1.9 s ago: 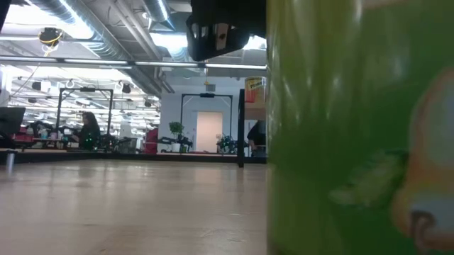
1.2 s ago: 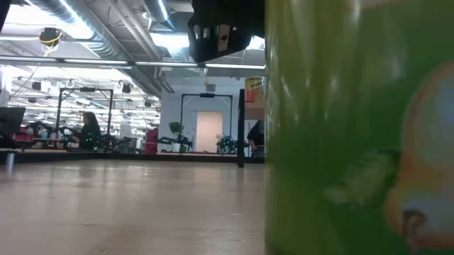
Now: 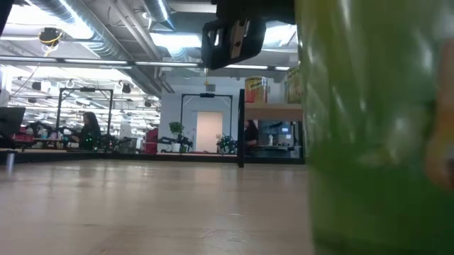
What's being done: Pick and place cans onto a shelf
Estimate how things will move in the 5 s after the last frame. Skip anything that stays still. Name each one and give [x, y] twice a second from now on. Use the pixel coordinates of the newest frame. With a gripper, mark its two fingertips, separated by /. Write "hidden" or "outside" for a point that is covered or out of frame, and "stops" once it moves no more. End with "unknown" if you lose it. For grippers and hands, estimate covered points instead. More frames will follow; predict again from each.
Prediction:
green pear can: [420, 99] [292, 78] [278, 28] [268, 20] [258, 11] [254, 16] [258, 43] [261, 66] [259, 74] [258, 81] [259, 82]
robot's left gripper: [324, 84]/[324, 83] [278, 54]/[278, 54] [264, 9]/[264, 9] outside outside outside [253, 34]/[253, 34] [252, 48]/[252, 48] [251, 58]/[251, 58] [252, 64]/[252, 64] [252, 64]/[254, 63]

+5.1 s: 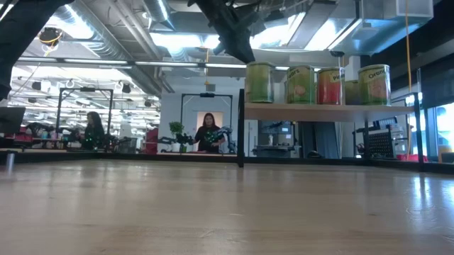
robot's left gripper: [252, 63]/[254, 63] [257, 45]/[258, 44] outside outside outside outside outside outside outside outside [101, 16]/[101, 16]
robot's right gripper: outside outside outside outside outside outside outside outside outside [346, 15]/[345, 15] [345, 32]/[345, 32]

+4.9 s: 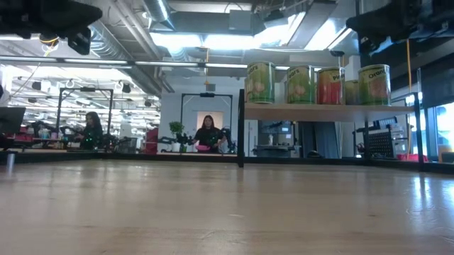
robot's left gripper: [101, 10]/[101, 10] [104, 37]/[104, 37] [103, 49]/[103, 49] [100, 38]/[100, 38] [96, 36]/[96, 36] [101, 55]/[101, 55] stops
robot's right gripper: [346, 29]/[346, 29] [344, 52]/[344, 52] [345, 70]/[345, 70] [344, 77]/[343, 78] [348, 76]/[347, 77] [354, 104]/[353, 105] [355, 108]/[354, 108] stops

